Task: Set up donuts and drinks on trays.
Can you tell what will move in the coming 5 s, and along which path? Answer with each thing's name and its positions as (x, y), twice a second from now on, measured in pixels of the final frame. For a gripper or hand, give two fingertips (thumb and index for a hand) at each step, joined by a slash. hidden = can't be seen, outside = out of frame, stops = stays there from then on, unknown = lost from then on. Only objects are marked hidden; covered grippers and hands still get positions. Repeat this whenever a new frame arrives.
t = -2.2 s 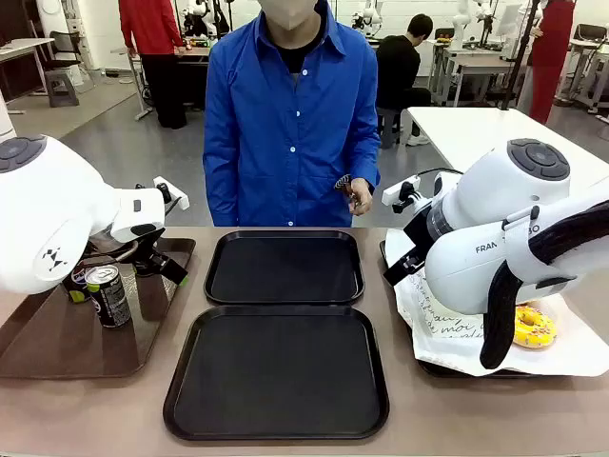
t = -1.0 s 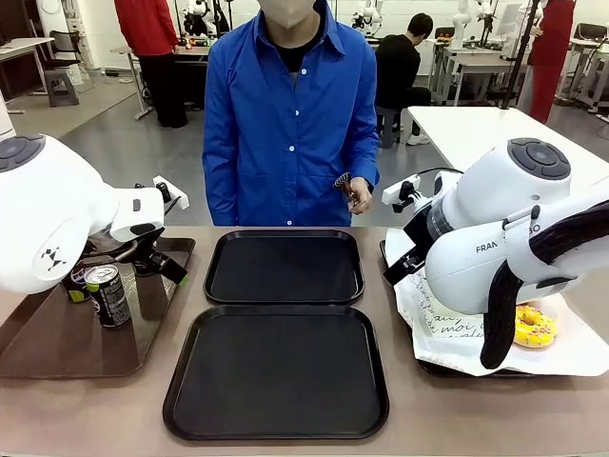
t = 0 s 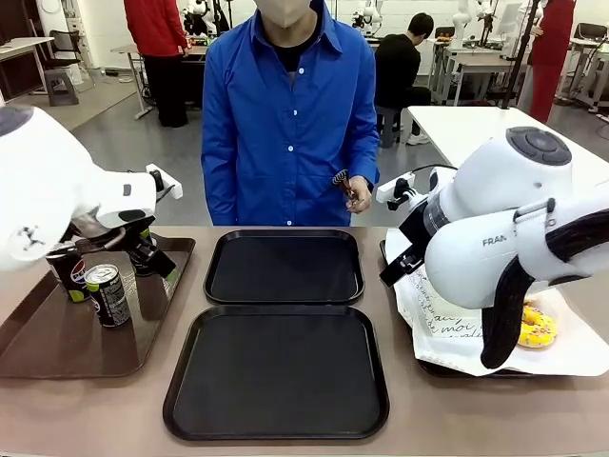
chocolate glazed donut: hidden hidden hidden hidden (482, 253) (482, 253) (482, 253) (482, 253) (482, 253) (484, 238) (486, 213)
hand on the right: (347, 196)/(353, 209) (345, 196)/(348, 209) (342, 196)/(343, 210) (336, 194)/(337, 210) (328, 192)/(330, 210) (328, 191)/(331, 210) (347, 188)/(351, 206) (396, 188)/(405, 204) (468, 199)/(487, 213) (490, 200)/(512, 212) (480, 195)/(499, 204)
robot's left gripper: (170, 276)/(139, 253) (127, 270)/(93, 244) (120, 270)/(85, 244) (102, 239)/(79, 247) (45, 216)/(40, 251) outside outside outside outside outside (74, 212)/(45, 232)
robot's right gripper: (417, 260)/(385, 282) (464, 257)/(426, 281) (483, 258)/(444, 286) (497, 269)/(468, 261) (551, 288)/(534, 261) (607, 289)/(607, 256) outside outside stops

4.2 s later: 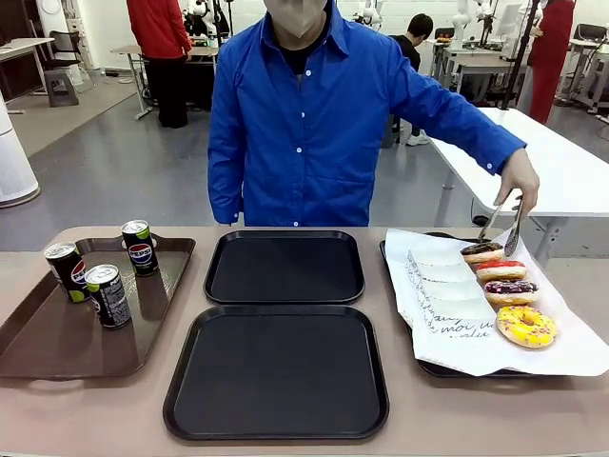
chocolate glazed donut: (482, 253) (485, 228) (487, 202) (468, 197) (459, 201) (419, 187) (325, 181) (311, 203) (321, 230) (331, 257) (332, 266)
white paper holder with script: (437, 263) (437, 263) (437, 263) (437, 263) (432, 254) (345, 236) (295, 221) (299, 233) (314, 251) (328, 270) (331, 275)
hand on the left: outside outside (315, 205)/(318, 214) (394, 229)/(402, 237) (404, 242)/(409, 256) (325, 223)/(323, 239) (275, 203)/(276, 219) (278, 215)/(282, 230) (290, 235)/(296, 249) (303, 254)/(310, 268) (271, 246)/(274, 256)
hand on the right: (497, 203)/(520, 217) (486, 198)/(506, 209) (475, 192)/(493, 200) (454, 190)/(471, 198) (449, 192)/(467, 200) (425, 189)/(433, 203) (369, 182)/(369, 197) (364, 180)/(365, 195) (373, 179)/(378, 195) (382, 177)/(390, 194) (372, 178)/(382, 196)
robot's left gripper: outside (27, 210)/(14, 244) (88, 236)/(52, 244) (97, 255)/(53, 249) (97, 254)/(54, 249) (98, 247)/(53, 243) (100, 263)/(47, 259) (107, 274)/(54, 272) (123, 278)/(71, 277) (132, 277)/(82, 277) (125, 285)/(85, 285)

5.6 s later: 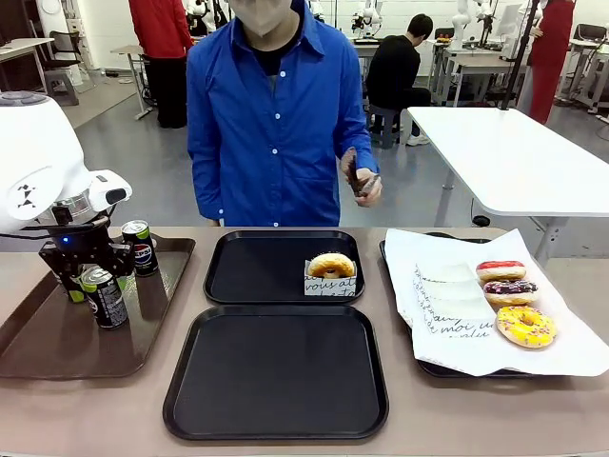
black Pepsi can: (105, 297) (84, 268) (63, 238) (70, 249) (168, 257) (197, 261) (206, 259) (245, 248) (235, 230) (208, 220) (170, 217)
red glazed donut: (501, 272) (501, 272) (501, 272) (501, 272) (501, 272) (499, 271) (493, 263) (481, 238) (458, 203) (421, 180) (376, 165)
white paper holder with script: (446, 281) (446, 281) (446, 281) (446, 281) (446, 281) (446, 281) (446, 281) (446, 281) (446, 281) (402, 258) (329, 220)
hand on the left: (219, 228)/(214, 232) outside outside outside outside outside outside outside (407, 238)/(422, 247) (369, 222)/(379, 233) (304, 196)/(307, 210)
hand on the right: (355, 180)/(365, 198) (354, 180)/(365, 198) (354, 180)/(364, 199) (413, 189)/(431, 206) (510, 205)/(538, 215) (520, 224)/(542, 239) (501, 220)/(524, 225) (476, 209)/(497, 214) (440, 198)/(457, 202) (411, 188)/(422, 195) (387, 179)/(392, 191)
robot's left gripper: (115, 288)/(97, 288) (112, 260)/(79, 260) (82, 227)/(45, 225) (92, 238)/(56, 235) (184, 248)/(154, 242) (215, 253)/(185, 247) (220, 253)/(190, 248) (269, 241)/(243, 239) (271, 237)/(246, 236) (184, 192)/(154, 194) (163, 199)/(133, 202)

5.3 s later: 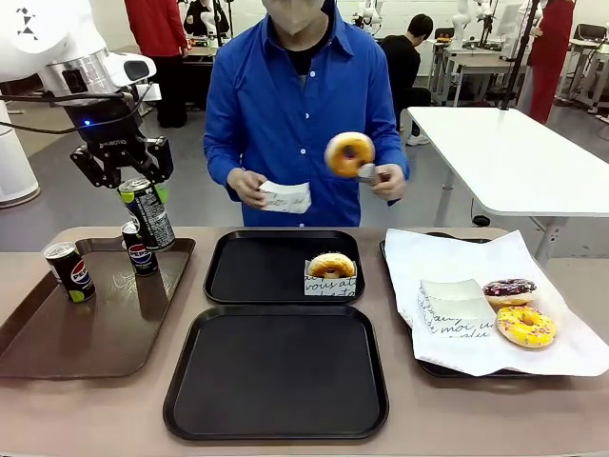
black Pepsi can: (147, 214) (147, 214) (150, 216) (168, 228) (134, 218) (114, 217) (163, 237) (217, 252) (238, 259) (245, 265) (245, 266)
red glazed donut: (349, 155) (300, 173) (261, 189) (295, 212) (324, 235) (330, 242) stops
white paper holder with script: (285, 197) (272, 202) (262, 206) (296, 224) (325, 243) (330, 248) stops
hand on the left: (265, 180)/(265, 196) (254, 182)/(252, 197) (245, 184)/(243, 198) (277, 208)/(280, 220) (301, 230)/(304, 242) (253, 229)/(249, 238) outside outside outside outside outside
hand on the right: (373, 173)/(374, 189) (346, 174)/(341, 190) (327, 172)/(320, 188) (358, 167)/(354, 181) (377, 168)/(371, 179) (367, 162)/(370, 179) (351, 156)/(358, 177) (342, 156)/(350, 176) (355, 169)/(363, 185) (432, 188)/(450, 200) (468, 200)/(490, 210)
robot's left gripper: (163, 201)/(133, 204) (163, 201)/(132, 204) (164, 202)/(133, 205) (189, 219)/(160, 220) (158, 209)/(128, 209) (125, 204)/(96, 203) (181, 220)/(153, 219) (235, 246)/(209, 246) (255, 249)/(229, 249) (260, 249)/(222, 247) (258, 241)/(217, 241)

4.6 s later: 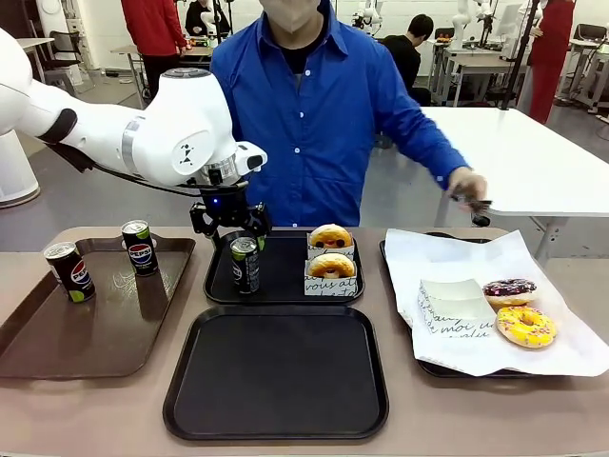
dark purple sprinkled donut: (511, 291) (503, 286) (496, 281) (488, 276) (481, 272) (480, 233) (445, 214) (435, 207) (432, 203) (431, 196) (397, 169)
white paper holder with script: (452, 298) (449, 297) (447, 297) (444, 296) (442, 295) (442, 295) (442, 295) (442, 295) (441, 295) (420, 280) (322, 207)
hand on the left: outside outside outside outside outside (242, 227)/(234, 232) (263, 220)/(252, 226) (339, 210)/(337, 221) (417, 270)/(424, 293) (400, 266)/(407, 281) (301, 191)/(304, 204)
hand on the right: (450, 192)/(471, 203) (473, 202)/(494, 212) (495, 211)/(517, 222) (518, 220)/(540, 231) (501, 217)/(521, 229) (481, 205)/(501, 211) (422, 208)/(441, 208) (412, 203)/(430, 202) (408, 201)/(426, 198) (410, 199)/(425, 198) (399, 183)/(402, 198)
robot's left gripper: (260, 248)/(221, 246) (258, 239)/(217, 239) (249, 242)/(205, 242) (250, 241)/(206, 242) (243, 229)/(200, 231) (159, 165)/(115, 170) (84, 164)/(34, 165) (74, 165)/(23, 166) (75, 166)/(24, 167) (61, 193)/(10, 192) (70, 223)/(22, 221)

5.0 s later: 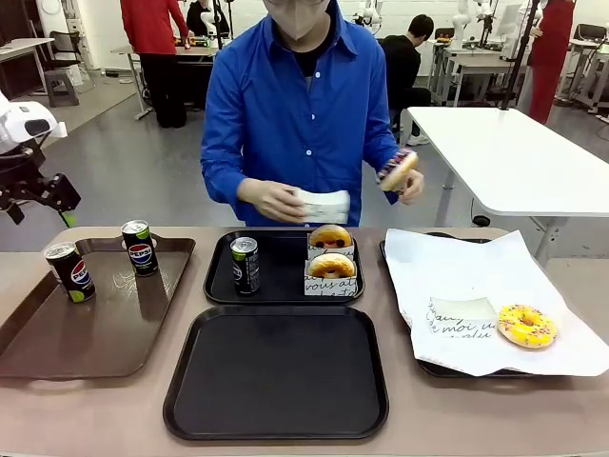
black Pepsi can: (69, 272) (69, 272) (69, 272) (69, 272) (69, 272) (69, 272) (68, 273) (63, 275) (58, 273) (54, 249) (29, 226)
dark purple sprinkled donut: (397, 169) (316, 162) (284, 177) (280, 186) (276, 186) (274, 179) (306, 271) (320, 332) (332, 380) stops
white paper holder with script: (322, 207) (273, 210) (275, 209) (277, 206) (276, 197) (276, 197) (310, 293) (323, 349) (333, 393) stops
hand on the left: (301, 191)/(304, 204) (256, 194)/(257, 208) (257, 193)/(258, 205) (259, 191)/(260, 202) (257, 185)/(260, 196) (253, 184)/(257, 203) (275, 259)/(280, 298) (286, 299)/(285, 334) (281, 300)/(275, 326) (231, 175)/(222, 183) outside
hand on the right: (399, 183)/(402, 198) (360, 178)/(355, 192) (344, 171)/(336, 188) (340, 172)/(331, 189) (344, 176)/(337, 193) (375, 189)/(376, 206) (379, 191)/(385, 209) (380, 189)/(388, 208) (379, 187)/(389, 207) (366, 185)/(375, 207) (344, 181)/(354, 203)
robot's left gripper: (70, 223)/(22, 221) (73, 243)/(26, 238) (81, 253)/(34, 249) (81, 256)/(35, 254) (88, 255)/(42, 256) (89, 255)/(43, 257) (72, 264)/(65, 264) (78, 263)/(51, 264) (74, 265)/(46, 265) (75, 232)/(46, 231) (51, 214)/(22, 212)

